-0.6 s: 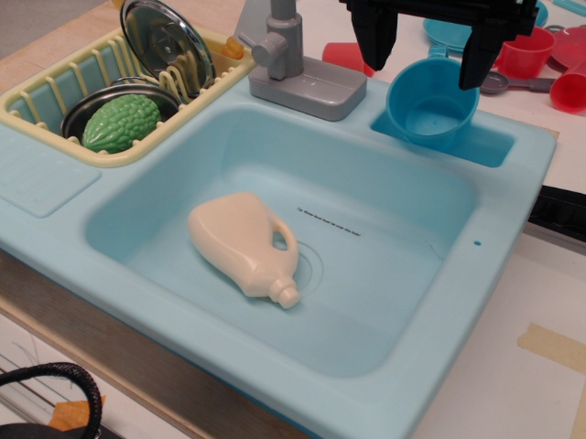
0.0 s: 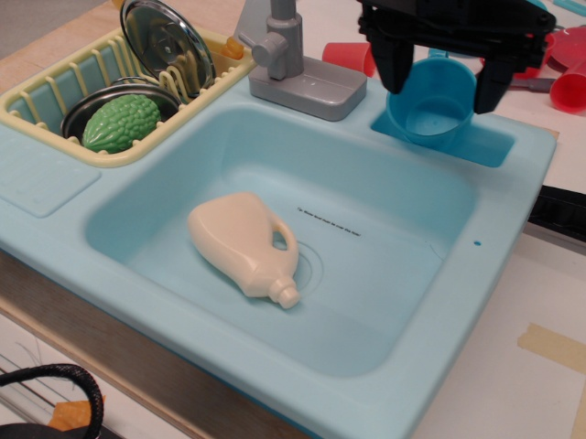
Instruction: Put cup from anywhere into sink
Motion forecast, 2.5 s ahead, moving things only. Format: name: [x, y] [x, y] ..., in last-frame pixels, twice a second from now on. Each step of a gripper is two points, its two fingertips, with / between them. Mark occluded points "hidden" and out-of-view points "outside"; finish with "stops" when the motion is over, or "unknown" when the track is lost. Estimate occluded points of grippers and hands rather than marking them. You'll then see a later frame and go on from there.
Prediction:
blue plastic cup: [432, 99] [432, 99] [422, 97] [399, 89] [375, 101] [364, 158]
black robot gripper: [395, 92]/[482, 113] [410, 114]/[486, 134] [421, 128]/[466, 143] [420, 116]/[443, 129] [398, 124]/[425, 140] [388, 175]/[415, 192]

